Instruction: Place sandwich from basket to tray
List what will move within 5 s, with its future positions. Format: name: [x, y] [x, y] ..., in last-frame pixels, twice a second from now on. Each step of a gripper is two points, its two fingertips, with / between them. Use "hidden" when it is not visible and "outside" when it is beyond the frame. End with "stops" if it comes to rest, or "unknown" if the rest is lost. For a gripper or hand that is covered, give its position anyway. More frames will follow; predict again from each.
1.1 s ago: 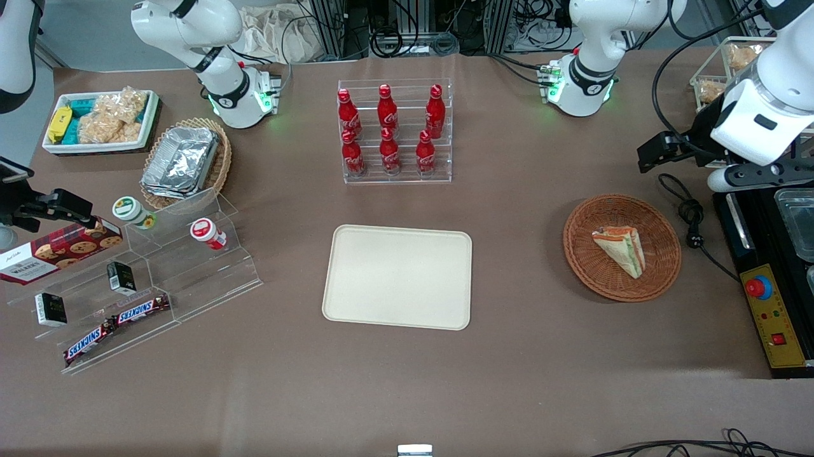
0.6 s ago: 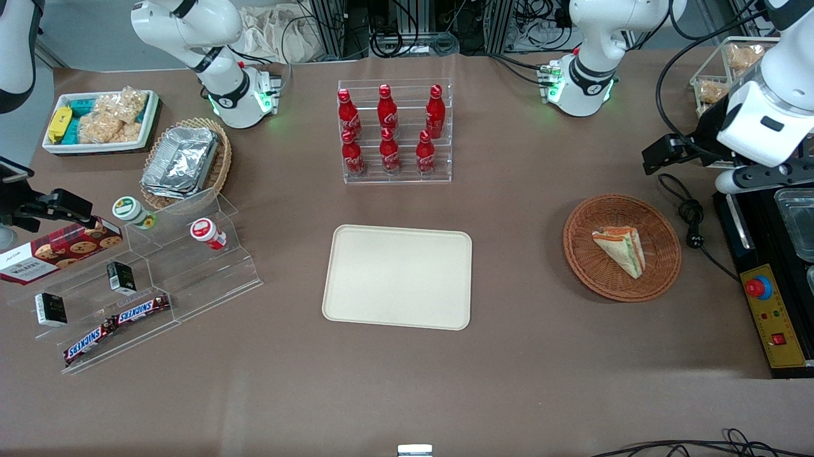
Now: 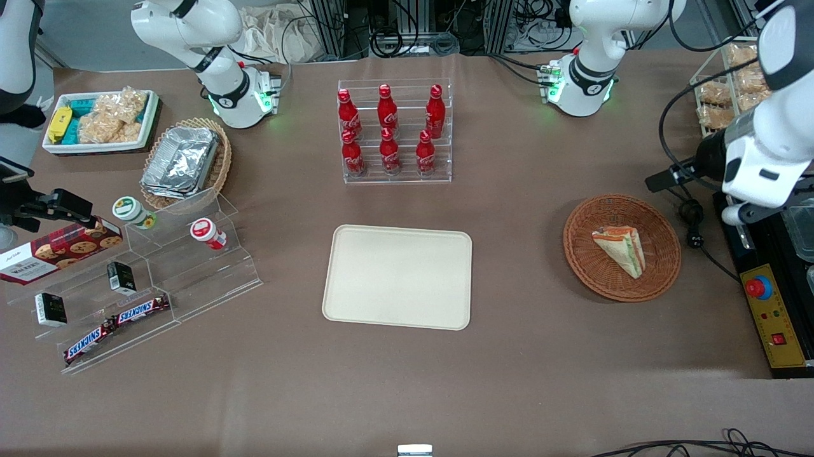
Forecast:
wrapped triangular sandwich: [621, 249] [621, 249] [621, 249] [621, 249] [611, 249] [561, 253] [511, 256] [473, 267] [454, 291] [451, 288] [449, 284]
right gripper: [646, 179]/[651, 190] [624, 217]/[630, 227] [613, 239]/[620, 249] [610, 249]/[619, 259] [600, 255]/[611, 263] [550, 251]/[565, 257] [501, 248]/[519, 251] [462, 255]/[483, 257] [443, 281]/[465, 283] [451, 273]/[464, 282] [467, 259]/[471, 274]

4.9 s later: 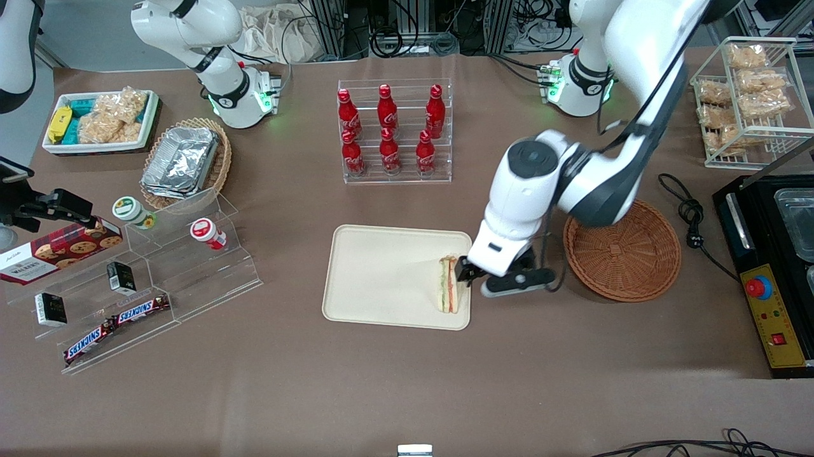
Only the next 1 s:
right gripper: [459, 264]/[463, 279] [529, 222]/[535, 237] [641, 156]/[642, 173]

